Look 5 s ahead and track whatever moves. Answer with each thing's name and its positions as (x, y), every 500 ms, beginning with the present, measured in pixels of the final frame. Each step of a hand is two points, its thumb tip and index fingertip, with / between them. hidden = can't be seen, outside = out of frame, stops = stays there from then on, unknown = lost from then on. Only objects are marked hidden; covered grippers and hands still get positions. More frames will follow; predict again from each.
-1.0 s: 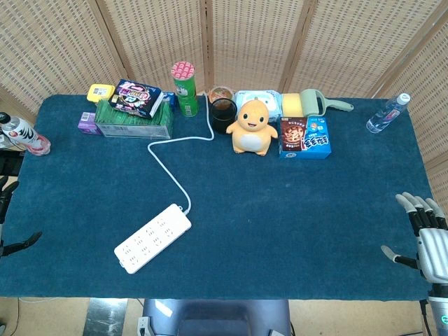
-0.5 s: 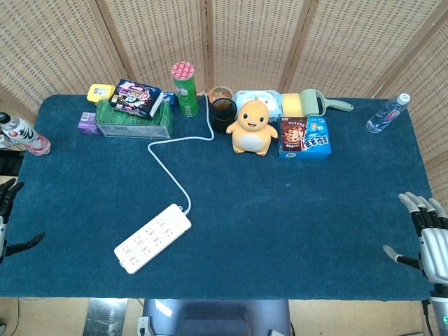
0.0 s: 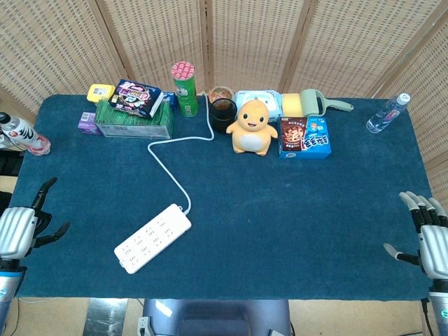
left robot hand: (69, 223)/(56, 178) (92, 205)/(106, 187) (134, 211)/(147, 199) (174, 228)/(186, 219) (170, 228)/(181, 220) (165, 229)/(176, 220) (164, 228)/(174, 219) (164, 228)/(174, 220) (163, 228)/(173, 220) (162, 229)/(171, 220) (155, 221)/(166, 209)
right robot hand: (385, 244)/(400, 193) (385, 241)/(400, 190) (387, 239)/(403, 190) (389, 239)/(405, 190) stops

